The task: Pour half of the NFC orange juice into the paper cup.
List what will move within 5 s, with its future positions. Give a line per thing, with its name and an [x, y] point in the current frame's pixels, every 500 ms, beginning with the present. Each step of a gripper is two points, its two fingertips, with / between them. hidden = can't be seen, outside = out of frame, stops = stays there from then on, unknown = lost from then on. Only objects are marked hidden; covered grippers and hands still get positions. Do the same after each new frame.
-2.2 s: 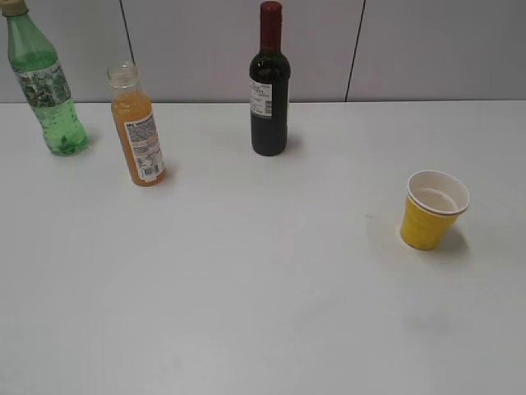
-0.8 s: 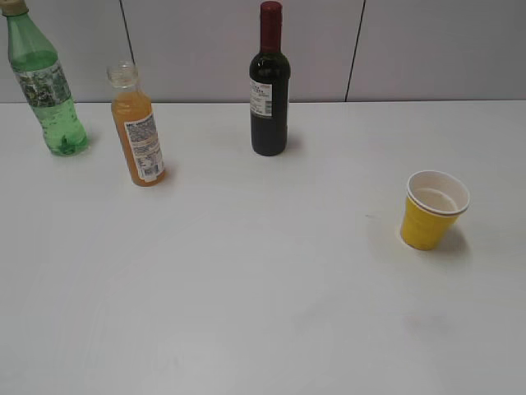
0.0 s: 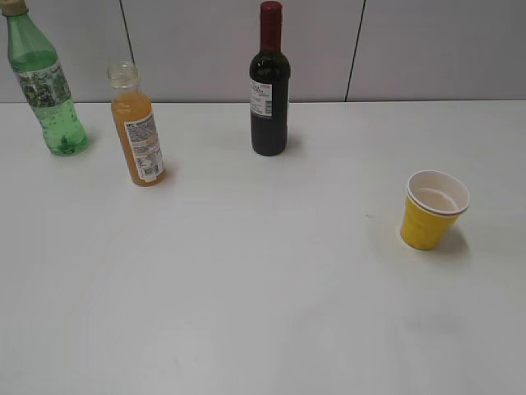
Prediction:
robot's right gripper: outside outside [483, 200]/outside [464, 204]/[523, 195] [440, 264]/[494, 256] [424, 267]/[476, 264] [418, 252]/[468, 253] [427, 246]/[477, 252] [405, 245]/[455, 249] [409, 237]/[460, 243] [402, 225]/[451, 232]

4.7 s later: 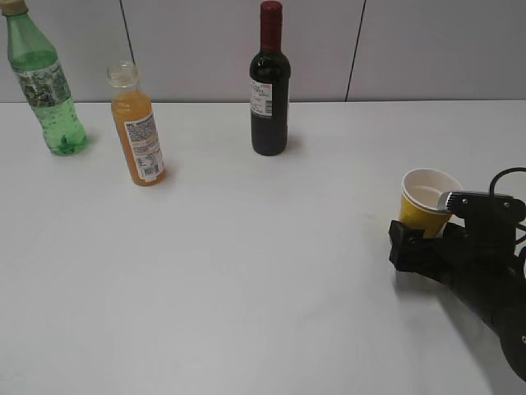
yellow paper cup: [428, 207] [428, 207] [412, 208] [370, 210] [309, 201] [242, 198] [209, 205] [206, 209] [208, 212] stops
robot's right gripper: [405, 230]/[455, 237] [401, 225]/[450, 232] [412, 226]/[448, 231] [397, 231]/[430, 229] [288, 227]/[308, 201] [223, 222]/[238, 193] [193, 226]/[206, 199] [200, 236]/[214, 211] [199, 237]/[214, 213] [206, 248]/[227, 214] [282, 214]/[310, 187]

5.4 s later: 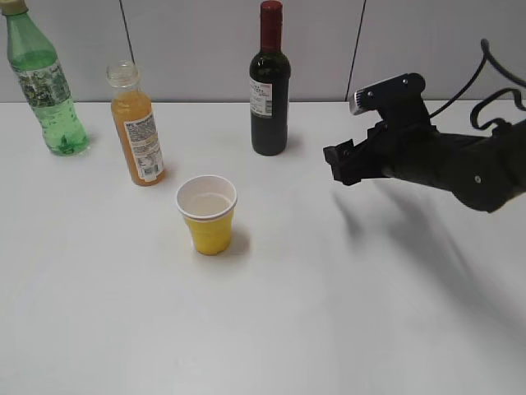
robot's right gripper: [335, 151]/[375, 139] [349, 106]/[388, 92] [435, 89]/[482, 79] [508, 70]/outside outside outside outside outside stops

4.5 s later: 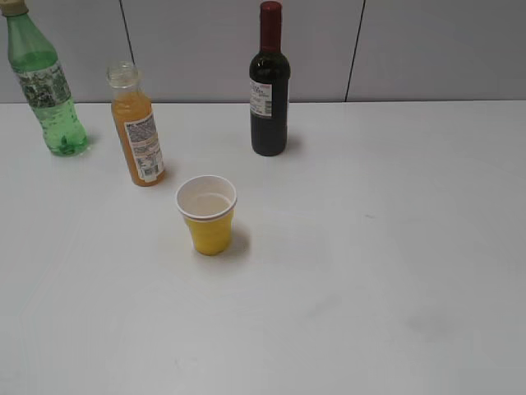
robot's left gripper: outside outside outside outside outside outside/[26, 89] [28, 134]/[75, 141] [54, 142]/[102, 154] [85, 135]/[127, 149] [99, 127]/[139, 140] [119, 121]/[157, 133]

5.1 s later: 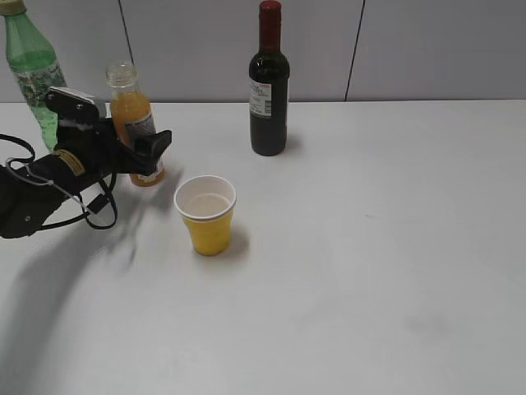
NFC orange juice bottle: [137, 127] [128, 127] [118, 127] [108, 131] [94, 150] [80, 168] [81, 172] [82, 174] [92, 173] [105, 169] [114, 162]
robot's left gripper: [119, 122]/[157, 133] [121, 126]/[157, 136] [130, 126]/[156, 134] [86, 124]/[116, 128] [56, 147]/[93, 154] [63, 177]/[102, 183] [64, 183]/[104, 188] [62, 185]/[103, 190] [70, 172]/[109, 188] [80, 153]/[114, 176] [82, 148]/[111, 176]

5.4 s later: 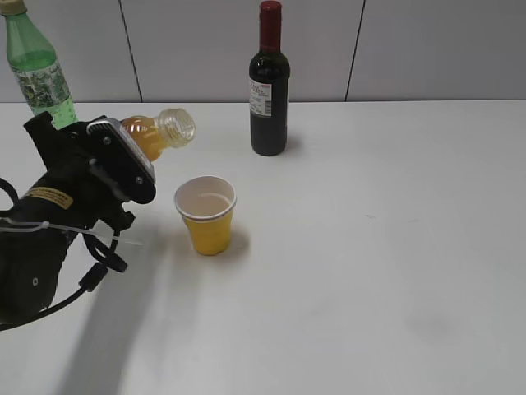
NFC orange juice bottle: [117, 152] [115, 162] [112, 164] [110, 165] [106, 166] [106, 166] [108, 166] [109, 165] [115, 164] [120, 163] [118, 160]
robot's left gripper: [89, 130]/[114, 160] [88, 143]/[108, 174] [85, 144]/[102, 176] [84, 144]/[99, 177] [79, 145]/[94, 178] [81, 145]/[94, 177] [82, 144]/[95, 177] [84, 144]/[97, 177] [85, 143]/[97, 176] [90, 142]/[107, 174] [80, 146]/[116, 166]

